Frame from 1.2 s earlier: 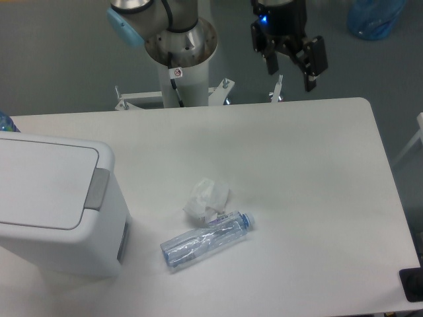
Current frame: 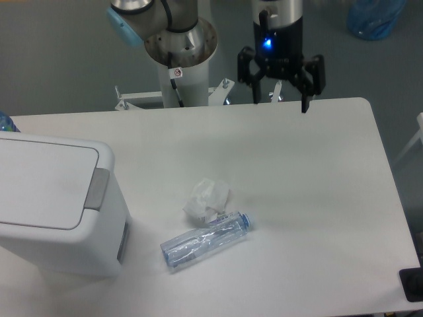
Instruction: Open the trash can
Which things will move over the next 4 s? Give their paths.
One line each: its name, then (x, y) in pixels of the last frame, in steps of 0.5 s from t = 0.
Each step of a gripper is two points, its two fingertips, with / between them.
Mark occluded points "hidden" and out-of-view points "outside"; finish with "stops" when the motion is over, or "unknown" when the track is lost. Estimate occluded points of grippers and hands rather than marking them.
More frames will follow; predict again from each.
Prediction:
gripper: (306, 108)/(262, 101) (265, 152)/(214, 151) (206, 179)/(155, 177) (170, 183)/(118, 180) (158, 191)/(106, 186) (152, 193)/(100, 188) (152, 195)/(100, 190) stops

